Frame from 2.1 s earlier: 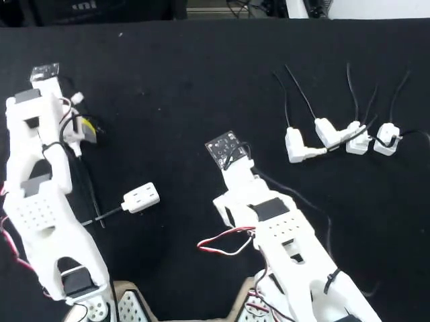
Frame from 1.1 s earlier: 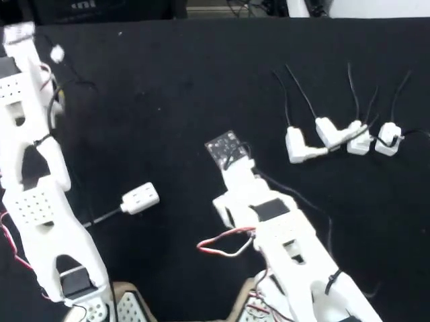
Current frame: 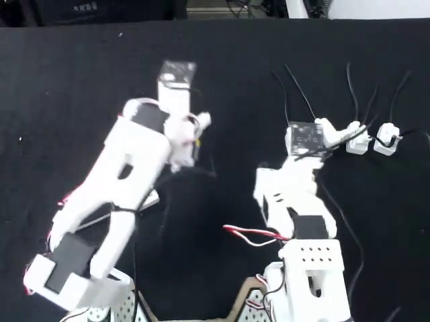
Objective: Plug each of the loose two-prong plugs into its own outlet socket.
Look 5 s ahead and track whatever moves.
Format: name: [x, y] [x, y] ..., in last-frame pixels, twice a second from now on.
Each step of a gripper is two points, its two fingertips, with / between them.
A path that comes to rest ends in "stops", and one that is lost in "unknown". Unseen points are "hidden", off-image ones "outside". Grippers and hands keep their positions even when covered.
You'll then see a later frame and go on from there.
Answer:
white two-prong plug with black cord: [177, 160] [207, 178] [211, 178] [211, 178] [211, 178] [211, 178] [211, 178] [211, 178] [211, 178] hidden hidden
white outlet socket with black cord: [140, 198] hidden hidden [138, 186] [138, 181] [135, 173] [133, 170] [132, 168] stops
left gripper: [171, 160]/[186, 163] [196, 173]/[220, 170] [170, 177]/[195, 176] [125, 188]/[140, 196] [117, 187]/[132, 198] [117, 176]/[131, 187] [117, 173]/[130, 184] stops
right gripper: [263, 165]/[286, 166] [265, 164]/[288, 165] [253, 169]/[277, 168] [233, 178]/[257, 173] [226, 181]/[251, 174] [206, 182]/[231, 174] [202, 181]/[223, 176] [203, 181]/[220, 178] [205, 179]/[219, 179] [211, 170]/[224, 169] [241, 155]/[248, 146]

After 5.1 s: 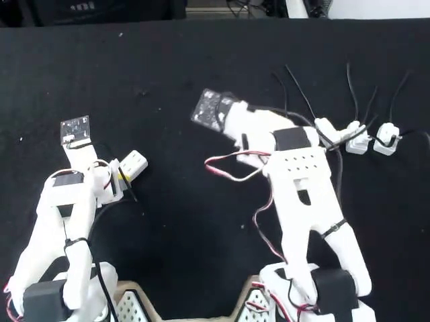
white two-prong plug with black cord: hidden hidden hidden hidden hidden hidden [216, 197] [217, 196] [217, 196] [216, 191] [201, 181]
left gripper: [115, 171]/[128, 182] [115, 171]/[128, 182] [115, 171]/[128, 182] [115, 171]/[128, 182] [115, 171]/[128, 182] [115, 171]/[128, 182] [115, 171]/[128, 182] [115, 171]/[128, 182] [115, 171]/[128, 182] [114, 172]/[127, 183] [105, 173]/[125, 178]
right gripper: [248, 152]/[254, 140] [224, 205]/[231, 195] [219, 209]/[226, 198] [210, 213]/[218, 203] [217, 207]/[225, 197] [216, 209]/[226, 199] [213, 202]/[222, 193] [213, 201]/[223, 192] [213, 202]/[223, 192] [212, 196]/[222, 187] [197, 187]/[207, 177]

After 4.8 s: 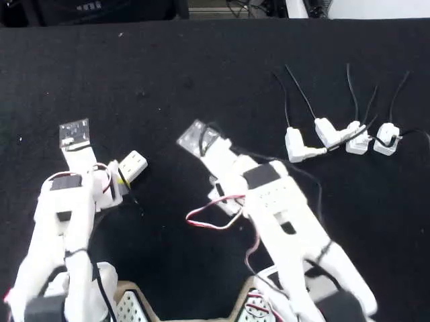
white two-prong plug with black cord: [216, 182] [178, 178] hidden hidden hidden [150, 199] [151, 198] [152, 197] [169, 183] [177, 177] [187, 171]
left gripper: [114, 172]/[126, 184] [93, 175]/[122, 169] [90, 176]/[125, 166] [98, 177]/[133, 169] [105, 177]/[140, 171] [104, 176]/[140, 170] [104, 175]/[140, 169] [104, 174]/[140, 169] [93, 175]/[129, 169] [92, 176]/[124, 171] [90, 162]/[112, 159]
right gripper: [212, 188]/[222, 178] [174, 185]/[184, 175] [156, 190]/[166, 179] [150, 200]/[159, 189] [145, 208]/[155, 196] [147, 207]/[156, 196] [148, 206]/[158, 195] [148, 206]/[158, 195] [165, 191]/[175, 181] [173, 184]/[184, 175] [182, 178]/[194, 169]

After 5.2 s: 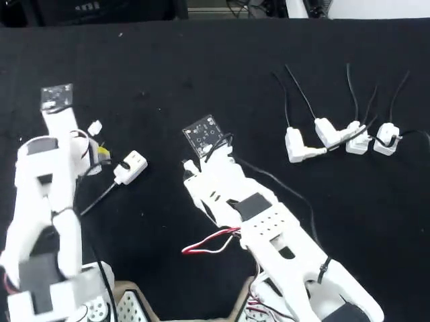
white outlet socket with black cord: [131, 167] [140, 172] [148, 175] [148, 175] [148, 175] [150, 176] [169, 176] stops
left gripper: [89, 156]/[107, 155] [118, 152]/[138, 150] [105, 150]/[129, 148] [105, 174]/[136, 177] [118, 170]/[149, 171] [105, 174]/[133, 173] [117, 175]/[144, 175] [115, 180]/[139, 182] [113, 186]/[133, 190] stops
right gripper: [186, 175]/[198, 166] [186, 175]/[198, 166] [192, 171]/[204, 162] [192, 171]/[204, 162] [192, 171]/[204, 162] [192, 171]/[204, 162] [193, 172]/[205, 163] [196, 167]/[208, 159] [198, 163]/[210, 156] [190, 171]/[203, 165] [179, 168]/[191, 163]

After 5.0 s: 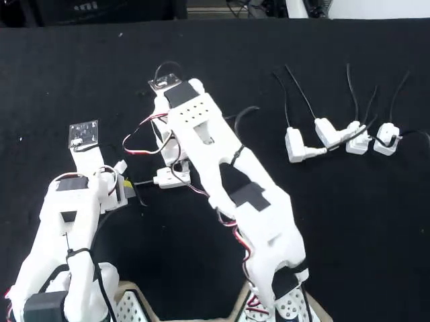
white two-prong plug with black cord: [184, 166] [185, 167] [186, 169] [184, 171] [180, 174] [177, 176] [180, 173] hidden hidden hidden hidden
white outlet socket with black cord: [172, 176] [172, 176] [173, 177] [173, 178] [172, 178] [171, 179] [172, 179] [171, 180] [183, 174] [239, 143] [272, 135]
left gripper: [113, 187]/[133, 191] [113, 187]/[133, 191] [113, 187]/[133, 191] [113, 187]/[133, 191] [113, 187]/[133, 191] [113, 187]/[133, 191] [90, 191]/[107, 185] [71, 195]/[82, 182] stops
right gripper: [179, 168]/[191, 163] [179, 169]/[191, 165] [180, 171]/[193, 167] [178, 174]/[190, 169] [174, 176]/[187, 171] [171, 179]/[184, 172] [162, 175]/[180, 158] [168, 189]/[173, 169] [180, 181]/[185, 165] [232, 148]/[248, 140] [264, 138]/[282, 138]

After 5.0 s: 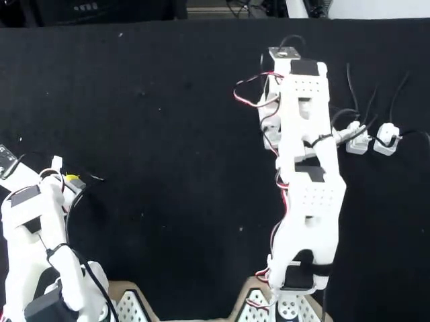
white two-prong plug with black cord: hidden [263, 144] [254, 150] [245, 155] [232, 159] stops
white outlet socket with black cord: [272, 135] [263, 142] [259, 144] [256, 146] [249, 148] stops
left gripper: [71, 195]/[82, 182] [71, 195]/[82, 182] [71, 195]/[82, 182] [71, 195]/[82, 182] [76, 190]/[88, 181] [81, 184]/[96, 182] [101, 210]/[115, 211] [101, 214]/[114, 215] stops
right gripper: [264, 138]/[282, 138] [255, 142]/[272, 139] [256, 126]/[278, 125] [258, 110]/[284, 111] [266, 120]/[293, 116] [263, 174]/[286, 174] [256, 201]/[273, 198] [259, 216]/[271, 214] stops

